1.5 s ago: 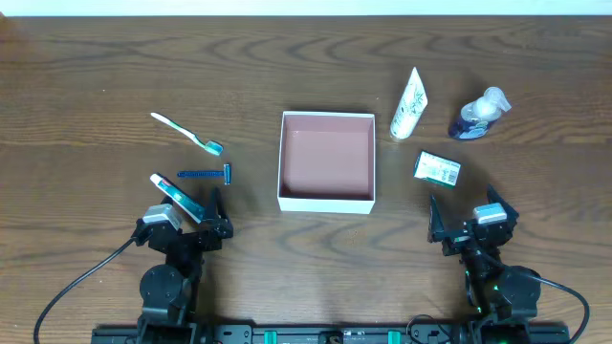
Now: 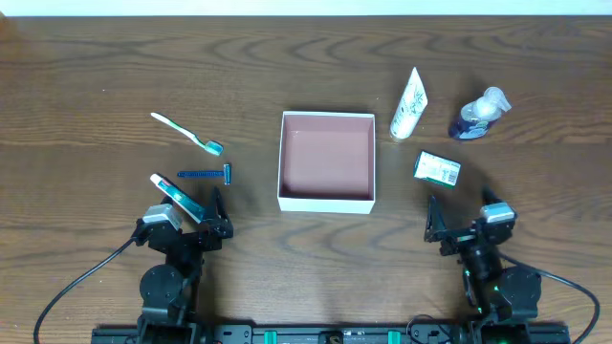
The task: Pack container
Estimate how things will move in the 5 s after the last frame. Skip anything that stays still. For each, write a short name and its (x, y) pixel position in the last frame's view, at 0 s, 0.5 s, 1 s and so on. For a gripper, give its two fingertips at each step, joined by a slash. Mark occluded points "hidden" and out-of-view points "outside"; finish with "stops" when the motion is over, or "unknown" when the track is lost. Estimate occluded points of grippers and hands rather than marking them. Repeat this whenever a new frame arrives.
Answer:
white lotion tube: (409, 107) (409, 107) (409, 107) (409, 107) (409, 107) (408, 101) (406, 85) (404, 70) (347, 90) (301, 109) (300, 115)
right gripper: (431, 195)/(485, 186) (424, 156)/(457, 147) (417, 116)/(428, 108) (413, 94)/(412, 85) (414, 97)/(413, 84) (415, 96)/(415, 79) (417, 88)/(416, 69) (419, 79)/(418, 59) (351, 99)/(353, 80) (297, 116)/(299, 98) (293, 121)/(295, 103)

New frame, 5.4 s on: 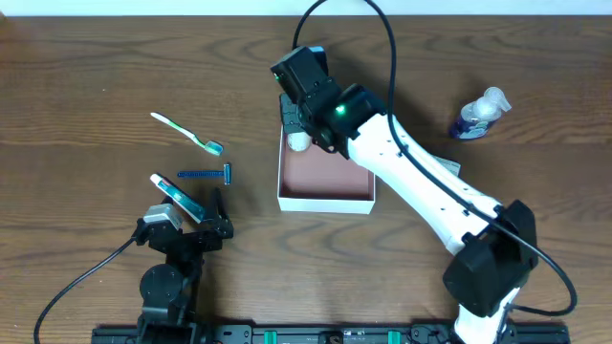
right gripper: (291, 124)/(291, 105) (290, 120)/(290, 101) (289, 121)/(289, 101) (285, 123)/(287, 101) (272, 123)/(273, 95) (286, 105)/(285, 74) (394, 75)/(400, 42) (476, 80)/(486, 48) (478, 104)/(485, 74) (469, 117)/(473, 90) (472, 117)/(476, 95)

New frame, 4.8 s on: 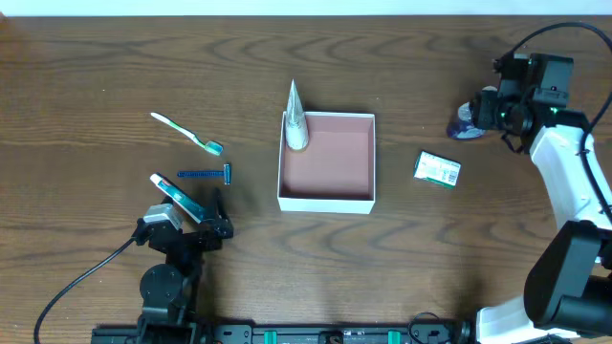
clear pump bottle with blue label: (474, 116) (471, 111) (469, 109) (471, 109) (470, 109) (468, 109) (468, 108) (467, 107) (432, 103) (380, 98) (348, 104)
right gripper: (472, 118)/(476, 96) (471, 115)/(474, 94) (473, 109)/(475, 90) (469, 105)/(470, 85) (463, 104)/(464, 85) (462, 105)/(464, 86) (464, 100)/(466, 81) (468, 98)/(469, 80) (437, 97)/(436, 78) (388, 94)/(384, 74) (355, 100)/(349, 80)

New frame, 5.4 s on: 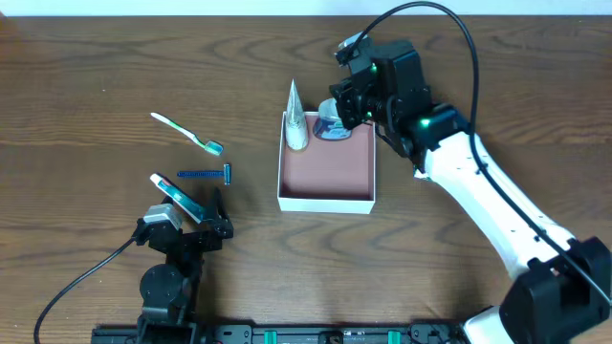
clear pump bottle with blue label: (337, 116) (329, 124) (327, 128) stops
right gripper: (340, 111)/(334, 92) (329, 118)/(323, 98) (323, 118)/(317, 100) (321, 117)/(311, 95) (374, 120)/(368, 94) (427, 152)/(430, 123) (419, 173)/(423, 147) (423, 185)/(425, 158) (418, 193)/(419, 164) (421, 177)/(419, 153) (413, 186)/(412, 162)

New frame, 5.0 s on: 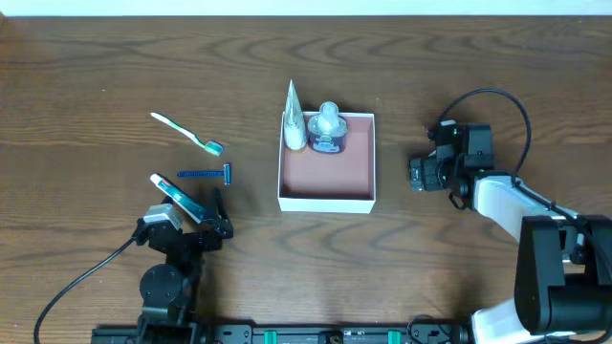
green and white soap box: (433, 168) (424, 171) (402, 175) (396, 176) (400, 175) (417, 172) (421, 171) stops
right gripper: (413, 186)/(412, 162) (407, 186)/(405, 165) (398, 184)/(392, 169) (400, 183)/(395, 171) (410, 183)/(407, 172) (427, 179)/(428, 163) (433, 161)/(425, 139) (427, 177)/(409, 158) (419, 190)/(399, 173) (417, 183)/(399, 169) (417, 182)/(403, 165)

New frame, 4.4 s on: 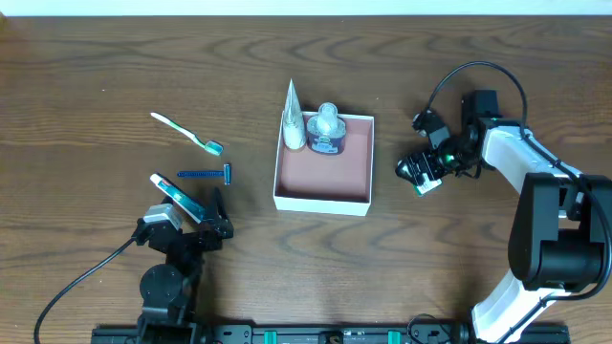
green and white soap box: (422, 175) (423, 174) (424, 174) (420, 163) (413, 142) (397, 138) (380, 138) (363, 138) (357, 138) (354, 138) (351, 142)
right gripper: (417, 183)/(398, 169) (417, 182)/(402, 166) (417, 181)/(406, 163) (411, 168)/(405, 149) (401, 147)/(401, 128) (385, 142)/(387, 122) (368, 141)/(370, 120) (351, 141)/(354, 119) (343, 140)/(346, 118) (337, 140)/(340, 117) (333, 141)/(335, 116)

